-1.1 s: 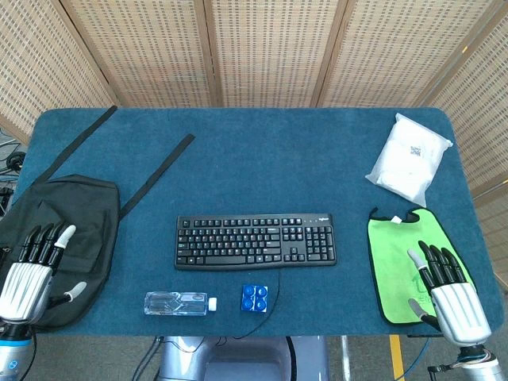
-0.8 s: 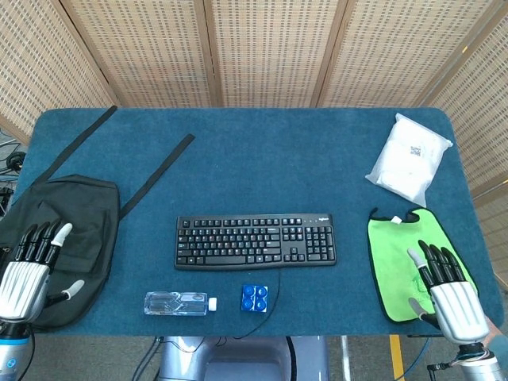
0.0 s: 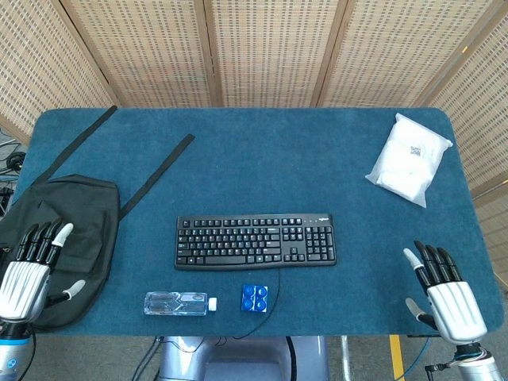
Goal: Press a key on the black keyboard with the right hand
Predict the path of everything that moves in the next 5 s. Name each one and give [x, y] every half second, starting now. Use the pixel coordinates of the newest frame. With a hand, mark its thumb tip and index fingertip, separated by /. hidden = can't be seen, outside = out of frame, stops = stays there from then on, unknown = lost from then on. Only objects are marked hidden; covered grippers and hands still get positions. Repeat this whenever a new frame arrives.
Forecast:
right robot hand: [408, 300]/[406, 250] [396, 284]/[391, 236] [377, 268]/[364, 227] [362, 270]/[347, 236] [347, 271]/[329, 237] [343, 265]/[327, 231] [344, 263]/[329, 230] [344, 266]/[329, 233] [340, 268]/[324, 236] stops

